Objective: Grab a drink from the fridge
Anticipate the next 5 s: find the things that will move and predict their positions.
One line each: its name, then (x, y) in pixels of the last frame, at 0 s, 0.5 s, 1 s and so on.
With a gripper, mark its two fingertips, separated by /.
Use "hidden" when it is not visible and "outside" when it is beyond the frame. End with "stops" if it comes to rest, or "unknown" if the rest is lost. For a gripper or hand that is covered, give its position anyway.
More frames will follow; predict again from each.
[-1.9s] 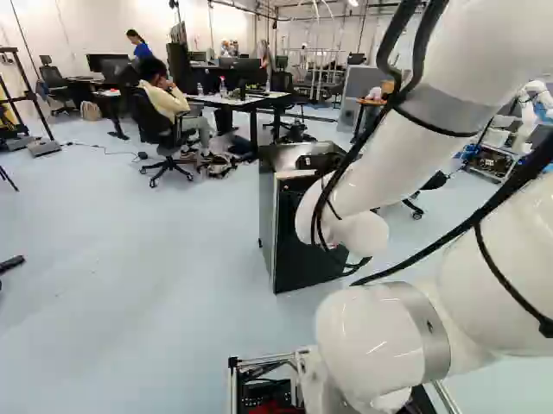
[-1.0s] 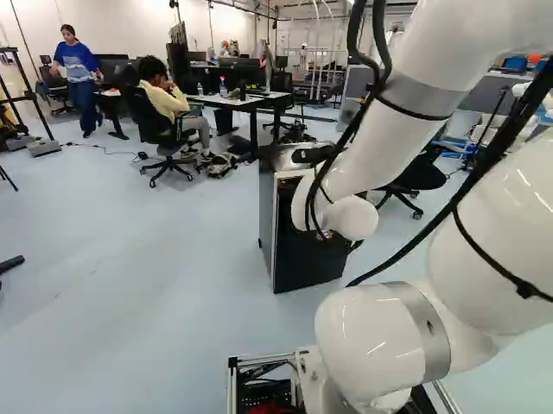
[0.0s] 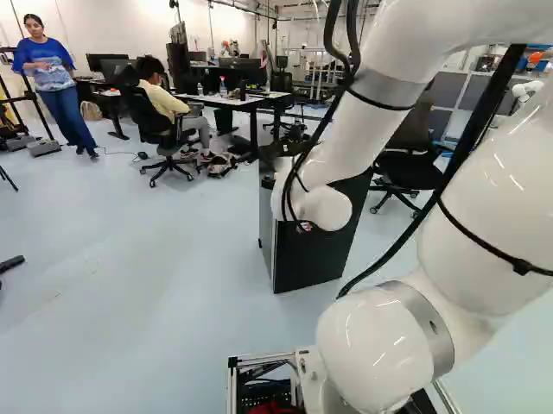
robot's right gripper: (268, 175)/(303, 175) (264, 172)/(301, 175) (263, 176)/(299, 182) (263, 184)/(298, 192) (263, 185)/(298, 195) (263, 186)/(297, 199) (263, 190)/(295, 204) (262, 192)/(293, 207) (265, 189)/(293, 207) (265, 185)/(291, 204) (268, 183)/(293, 203)

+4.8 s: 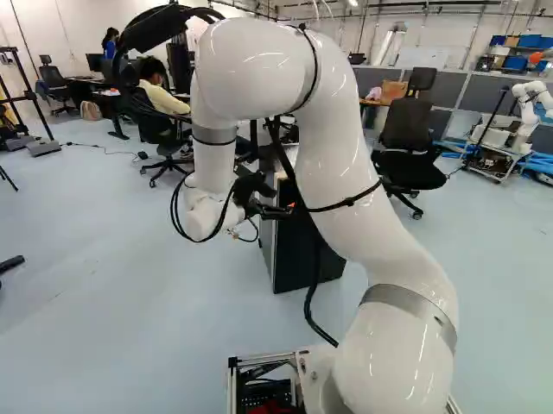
robot's right gripper: (267, 183)/(293, 203) (267, 184)/(293, 202) (267, 184)/(293, 202) (269, 182)/(295, 200) (274, 181)/(298, 199) (277, 180)/(300, 198) (281, 180)/(305, 199) (284, 187)/(311, 205) (285, 192)/(314, 209) (284, 191)/(313, 207) (278, 186)/(306, 203)

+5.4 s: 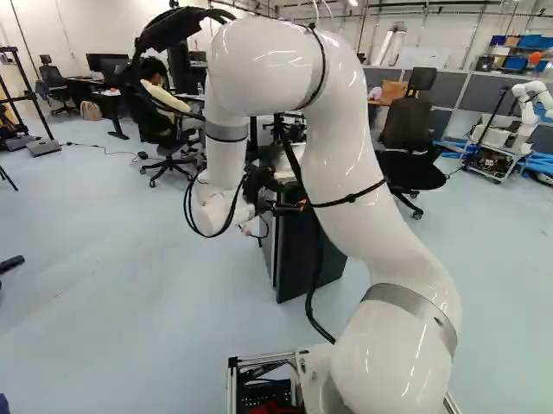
black mini fridge door: (319, 235) (318, 234) (321, 239) (329, 248) (342, 256) (358, 261) (374, 263) (385, 261) (395, 259) (402, 254) (405, 253)
robot's right gripper: (278, 182)/(304, 199) (287, 181)/(310, 201) (304, 190)/(327, 211) (321, 202)/(345, 226) (342, 217)/(367, 244) (364, 225)/(387, 255) (385, 223)/(399, 256) (404, 221)/(409, 254) (421, 220)/(419, 251) (438, 218)/(430, 249) (448, 222)/(438, 252)

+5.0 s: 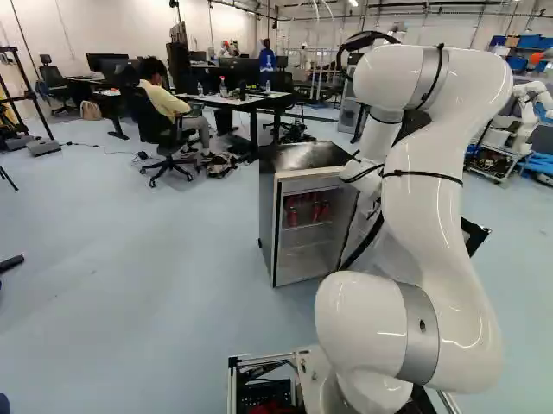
robot's right gripper: (448, 222)/(438, 252) (445, 224)/(445, 257) (435, 214)/(452, 247) (422, 202)/(450, 231) (408, 189)/(441, 213) (397, 183)/(434, 202) (383, 177)/(422, 192) (360, 178)/(397, 188) (340, 183)/(374, 188) (319, 189)/(352, 191) (310, 204)/(340, 204)

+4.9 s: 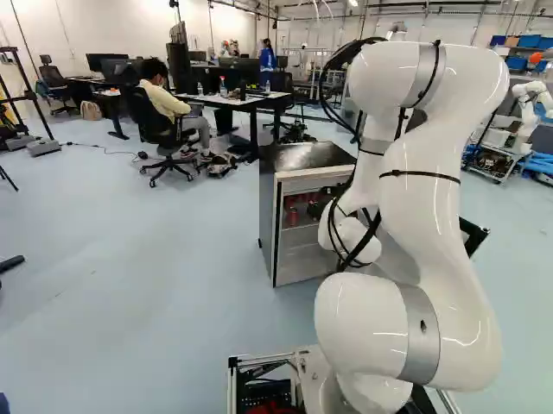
robot's right gripper: (310, 200)/(341, 200) (307, 219)/(337, 219) (305, 226)/(333, 226) (303, 228)/(330, 228) (301, 226)/(327, 225) (301, 221)/(326, 220) (302, 215)/(326, 214) (302, 213)/(327, 212) (304, 212)/(324, 211) stops

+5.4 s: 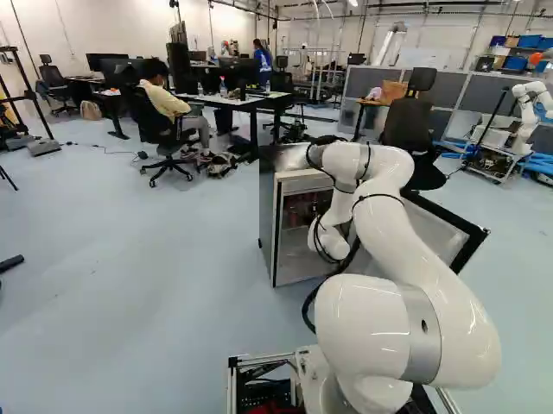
red soda can: (316, 212) (316, 212) (316, 212) (316, 212) (316, 212) (316, 210) (317, 213) (318, 215) (320, 217) (322, 219) (324, 221)
robot's right gripper: (304, 210)/(322, 209) (304, 210)/(321, 209) (303, 207)/(320, 206) (302, 205)/(319, 204) (306, 204)/(315, 204) (307, 202)/(315, 201) (307, 202)/(316, 202) (308, 206)/(318, 206) (311, 211)/(320, 211) (313, 216)/(323, 216) (317, 217)/(327, 218)

